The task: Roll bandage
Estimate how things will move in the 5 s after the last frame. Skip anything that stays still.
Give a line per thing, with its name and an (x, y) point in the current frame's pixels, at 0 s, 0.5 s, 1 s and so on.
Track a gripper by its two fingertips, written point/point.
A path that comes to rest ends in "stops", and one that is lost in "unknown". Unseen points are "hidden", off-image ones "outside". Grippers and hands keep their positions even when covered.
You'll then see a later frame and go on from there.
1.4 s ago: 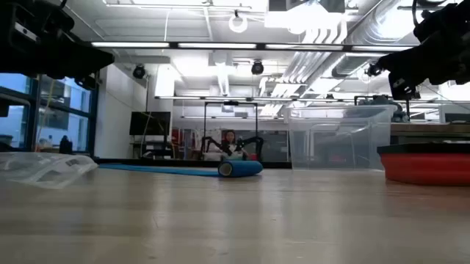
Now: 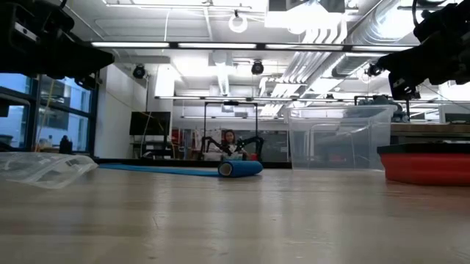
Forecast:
robot's left gripper: (114, 59)/(113, 59) (114, 59)/(113, 59) (113, 59)/(113, 59) (114, 59)/(113, 59) (114, 59)/(113, 59) (114, 59)/(113, 59) (114, 59)/(113, 59) outside outside (156, 81)/(161, 70) (153, 102)/(162, 90)
robot's right gripper: (380, 64)/(380, 64) (380, 64)/(380, 64) (380, 64)/(380, 64) (378, 65)/(378, 65) (374, 16)/(374, 16) outside (266, 13)/(266, 13) outside (253, 13)/(253, 13) (248, 114)/(260, 123) (243, 154)/(260, 162)

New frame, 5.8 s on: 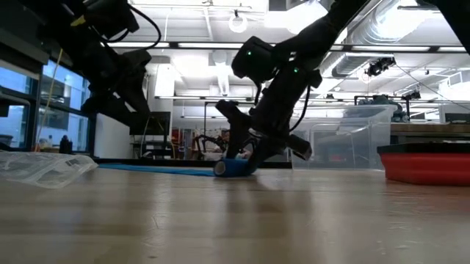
blue bandage roll: (197, 170) (201, 170) (220, 169) (222, 169) (220, 166) (223, 166) (225, 168) (226, 169) (230, 168) stops
robot's left gripper: (140, 127)/(150, 118) (145, 129)/(154, 122) (154, 171)/(159, 170) (145, 178)/(145, 178) (138, 176)/(138, 176) (141, 173)/(142, 173) (151, 153)/(159, 147) (121, 159)/(126, 157) (95, 177)/(96, 177) (94, 171)/(95, 171) (96, 171)/(97, 170)
robot's right gripper: (231, 170)/(245, 179) (256, 172)/(257, 172) (278, 160)/(279, 160) (281, 161)/(282, 161) (300, 158)/(300, 158) (314, 158)/(314, 158) (316, 158)/(316, 158) (318, 159)/(319, 159) (334, 159)/(334, 159) (332, 159)/(333, 159) (331, 159)/(342, 159)

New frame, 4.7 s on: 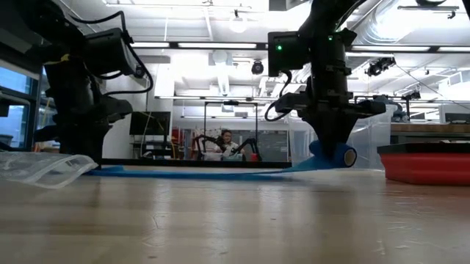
blue bandage roll: (234, 168) (229, 167) (222, 168) (213, 172) (209, 172) (204, 172) (195, 172) (184, 172) (178, 172) (175, 172) (161, 169)
robot's left gripper: (95, 171)/(96, 171) (95, 171)/(96, 170) (84, 173)/(85, 173) (87, 172)/(88, 172) (68, 175)/(69, 175) (70, 175)/(70, 175) (70, 175)/(70, 175) (67, 175)/(68, 175) (58, 175)/(58, 175) stops
robot's right gripper: (331, 159)/(337, 159) (334, 159)/(344, 158) (329, 150)/(340, 150) (325, 148)/(338, 149) (314, 152)/(319, 153) (314, 178)/(314, 178) (300, 176)/(300, 176) (257, 144)/(257, 144) (277, 162)/(277, 162) (259, 172)/(259, 172) (222, 145)/(222, 145)

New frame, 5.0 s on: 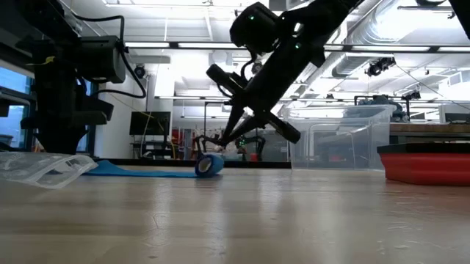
blue bandage roll: (161, 169) (163, 170) (161, 170) (151, 169) (146, 169) (147, 169) (147, 169) (148, 169) (149, 170) (151, 171) (155, 171)
robot's left gripper: (59, 175)/(59, 175) (64, 173)/(65, 174) (69, 172)/(70, 172) (59, 172)/(60, 172) (56, 171)/(57, 171) (73, 151)/(76, 152) (140, 147)/(148, 144) (152, 162)/(159, 161) (154, 169)/(162, 168) (164, 172)/(173, 169) (171, 174)/(180, 171)
robot's right gripper: (222, 145)/(222, 145) (235, 166)/(235, 166) (225, 175)/(225, 175) (194, 151)/(194, 151) (195, 137)/(195, 137) (214, 134)/(214, 134) (259, 141)/(259, 141) (313, 126)/(313, 126) (326, 119)/(326, 119) (327, 119)/(327, 119) (338, 121)/(338, 121)

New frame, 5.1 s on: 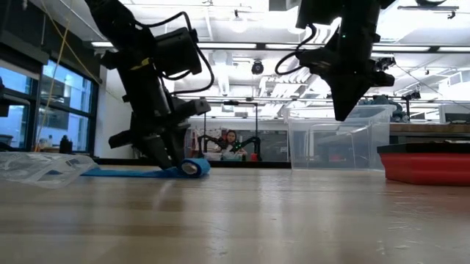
blue bandage roll: (156, 171) (154, 170) (154, 170) (154, 170) (154, 170) (162, 171) (172, 172) (180, 172) stops
robot's left gripper: (168, 175)/(177, 172) (144, 160)/(152, 159) (67, 135)/(75, 137) (56, 150)/(63, 151) (51, 163)/(51, 163) (49, 164)/(49, 164) (51, 170)/(51, 170) (79, 161)/(79, 161) (88, 149)/(88, 149) (108, 147)/(108, 147) (81, 173)/(81, 173)
robot's right gripper: (340, 122)/(340, 122) (337, 121)/(337, 121) (319, 116)/(319, 116) (293, 118)/(293, 118) (205, 105)/(205, 105) (162, 150)/(162, 150) (208, 171)/(208, 171) (225, 156)/(225, 156) (257, 134)/(257, 134) (275, 175)/(275, 175) (260, 172)/(260, 172)

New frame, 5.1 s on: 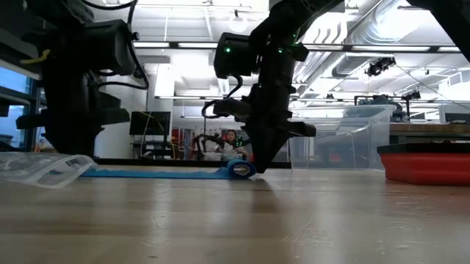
blue bandage roll: (178, 172) (169, 172) (159, 171) (148, 170) (146, 170) (146, 170) (147, 170) (166, 172) (200, 173) (220, 172) (224, 172)
robot's left gripper: (75, 174)/(75, 174) (65, 174)/(65, 174) (64, 174)/(64, 174) (48, 172)/(48, 172) (55, 165)/(55, 165) (93, 120)/(93, 120) (110, 76)/(110, 76) (114, 84)/(114, 84) (118, 85)/(118, 85) (134, 82)/(134, 82) (172, 149)/(172, 149)
robot's right gripper: (260, 172)/(260, 172) (248, 171)/(248, 171) (220, 161)/(220, 161) (197, 148)/(197, 148) (200, 161)/(200, 161) (167, 132)/(167, 132) (148, 156)/(148, 156) (196, 177)/(196, 177) (240, 167)/(240, 167) (238, 124)/(238, 124) (287, 163)/(287, 163)

